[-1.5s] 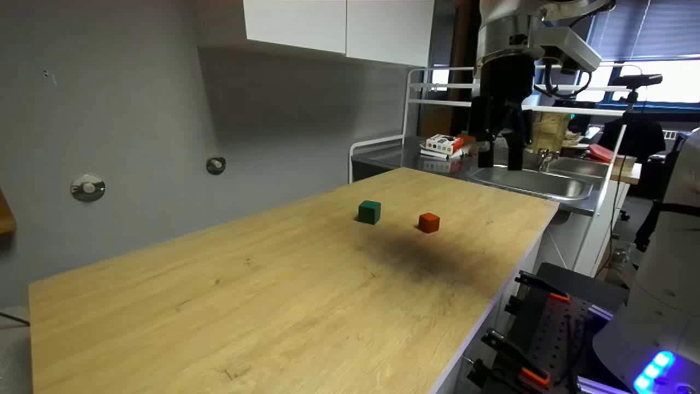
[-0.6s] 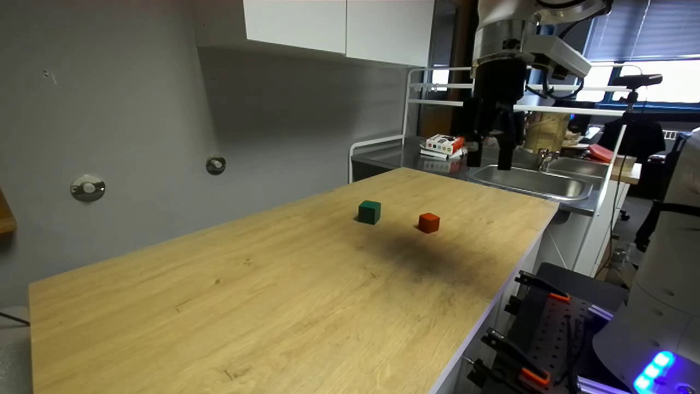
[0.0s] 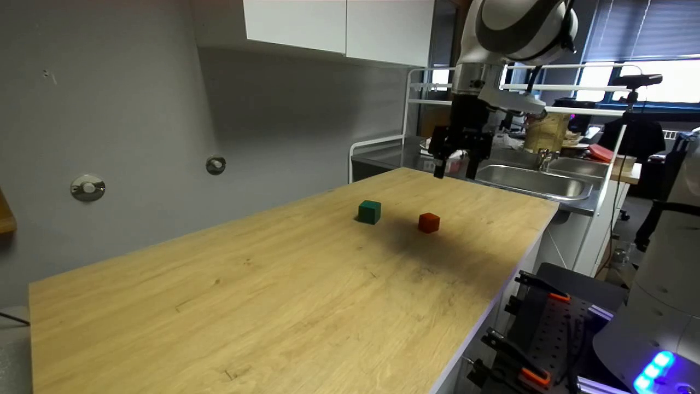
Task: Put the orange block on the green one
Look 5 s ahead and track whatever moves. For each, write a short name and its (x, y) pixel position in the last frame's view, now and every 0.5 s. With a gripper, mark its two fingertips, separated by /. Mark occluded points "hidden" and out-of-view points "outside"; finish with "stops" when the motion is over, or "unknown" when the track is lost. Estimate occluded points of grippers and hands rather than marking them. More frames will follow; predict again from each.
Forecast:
orange block: (429, 223) (429, 223) (429, 223) (429, 223) (426, 216) (411, 207) (396, 209) (384, 203) (374, 198) (366, 199) (358, 201)
gripper: (469, 177)/(440, 176) (464, 193)/(436, 192) (454, 208)/(427, 209) (448, 228)/(428, 230) (434, 222)/(422, 223) (420, 214)/(408, 215) (403, 215)/(392, 217) (393, 207)/(382, 209) (381, 203)/(370, 205) (373, 203)/(362, 206) (375, 199)/(358, 202)

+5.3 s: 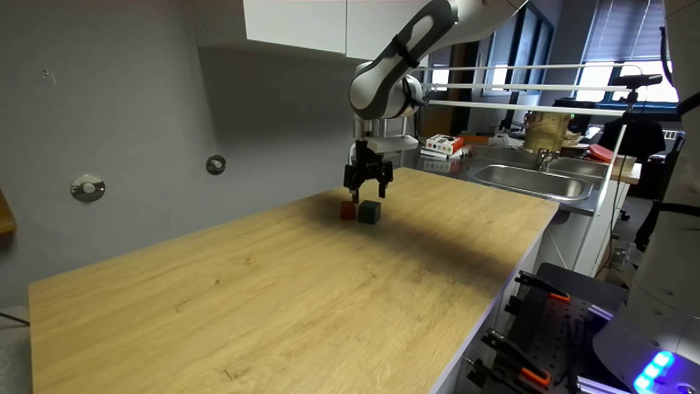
orange block: (348, 210) (348, 210) (348, 210) (348, 210) (348, 210) (348, 210) (348, 210) (348, 209) (350, 206) (349, 196) (355, 183)
gripper: (381, 196)/(357, 201) (383, 196)/(359, 201) (375, 194)/(351, 200) (365, 203)/(342, 211) (357, 197)/(335, 206) (351, 186)/(330, 195) (355, 200)/(335, 210) (357, 210)/(345, 216) (359, 209)/(350, 214) (357, 200)/(348, 204) (364, 187)/(354, 191)

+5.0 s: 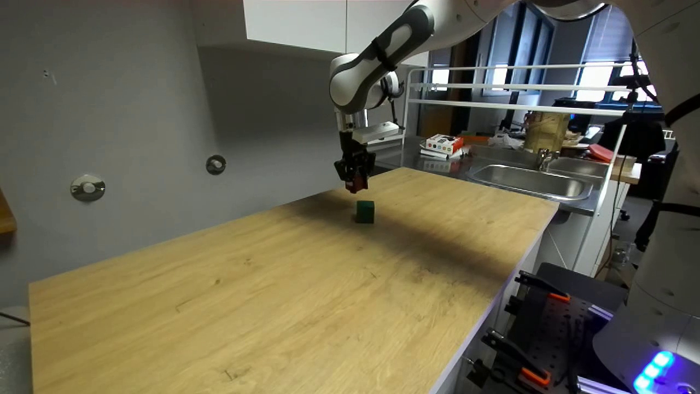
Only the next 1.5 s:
orange block: (355, 183) (371, 186) (372, 192) (372, 198)
gripper: (364, 187)/(354, 191) (379, 191)/(369, 195) (380, 196)/(370, 200) (380, 203)/(370, 207)

